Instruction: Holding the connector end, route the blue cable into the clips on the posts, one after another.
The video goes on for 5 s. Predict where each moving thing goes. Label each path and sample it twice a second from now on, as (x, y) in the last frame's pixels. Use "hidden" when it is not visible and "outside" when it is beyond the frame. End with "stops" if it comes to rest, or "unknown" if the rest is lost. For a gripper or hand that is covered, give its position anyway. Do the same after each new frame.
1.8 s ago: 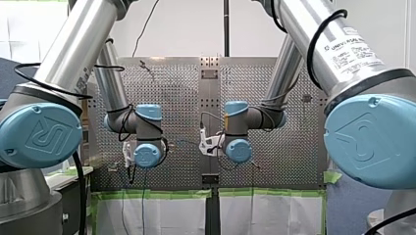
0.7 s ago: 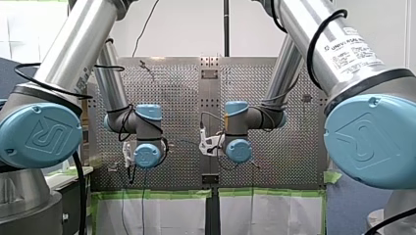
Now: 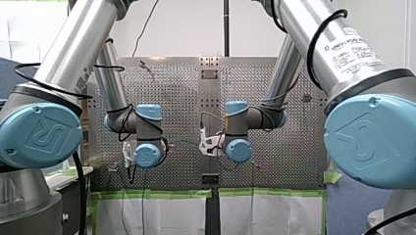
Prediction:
blue cable: (144, 185) (144, 185) (144, 185) (141, 189) (138, 192) (137, 193) (138, 192) (139, 186) (135, 178) (130, 169) (128, 158)
robot's left gripper: (164, 143) (164, 143) (164, 143) (163, 145) (160, 159) (160, 159) (160, 159) (162, 153) (157, 141) (147, 125) (145, 109)
robot's right gripper: (222, 139) (222, 139) (222, 139) (221, 140) (213, 164) (213, 165) (213, 165) (215, 147) (209, 124) (205, 116) (196, 106)

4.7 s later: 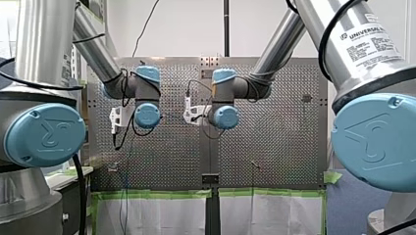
blue cable: (128, 165) (128, 154) (128, 143) (125, 134) (120, 127) (114, 128) (116, 130) (120, 132) (116, 132) (114, 132) (112, 133)
robot's left gripper: (147, 117) (145, 100) (144, 76) (140, 68) (136, 63) (128, 57) (132, 61) (131, 63) (129, 61) (131, 65) (133, 68)
robot's right gripper: (202, 113) (195, 102) (193, 95) (191, 75) (188, 67) (183, 72) (179, 60) (176, 66) (174, 68) (173, 66) (175, 69)

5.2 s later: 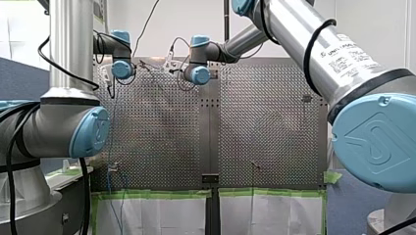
blue cable: (111, 133) (112, 133) (109, 131) (104, 130) (101, 130) (104, 130) (110, 129) (116, 129) (122, 128) (135, 128) (138, 127)
robot's left gripper: (132, 68) (130, 67) (130, 66) (129, 65) (130, 71) (129, 71) (129, 73) (130, 78) (132, 79) (132, 81) (134, 65)
robot's right gripper: (176, 70) (176, 70) (181, 72) (184, 70) (187, 72) stops

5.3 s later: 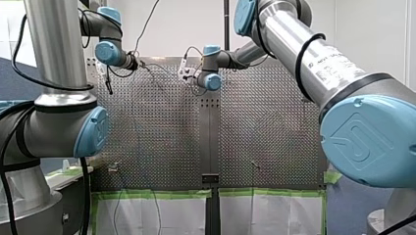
robot's left gripper: (135, 62) (136, 63) (136, 62) (138, 60) (137, 60) (137, 61) (143, 57) (151, 50) (153, 54) (159, 62) (158, 67)

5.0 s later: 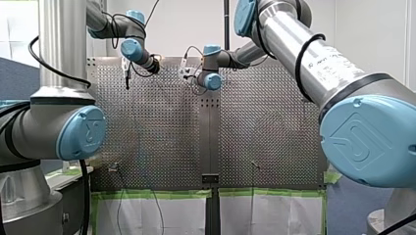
blue cable: (136, 125) (136, 125) (134, 125) (135, 125) (135, 125) (134, 120) (132, 116) (131, 112) (126, 104) (122, 98) (124, 94)
robot's left gripper: (158, 67) (161, 66) (161, 66) (161, 66) (160, 66) (160, 66) (162, 68) (173, 87) (177, 98) (179, 106) (184, 118)
robot's right gripper: (188, 74) (188, 74) (189, 75) (189, 75) (189, 76) (190, 77) (193, 83) (197, 93) (200, 107) (204, 117) (210, 125)

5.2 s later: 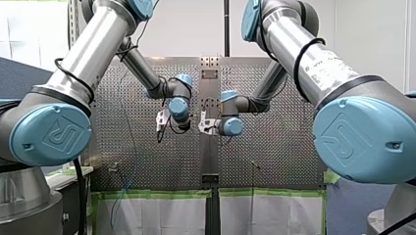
blue cable: (125, 92) (123, 90) (122, 89) (125, 88) (128, 88) (131, 87) (136, 84) (141, 80) (145, 77) (148, 76) (150, 75)
robot's left gripper: (187, 125) (191, 135) (195, 138) (201, 152) (206, 167) (217, 173) (228, 171) (231, 166) (235, 174) (239, 170) (238, 168)
robot's right gripper: (212, 129) (218, 138) (225, 153) (235, 174) (242, 173) (248, 173) (262, 175) (280, 174) (286, 172) (286, 174) (282, 174)

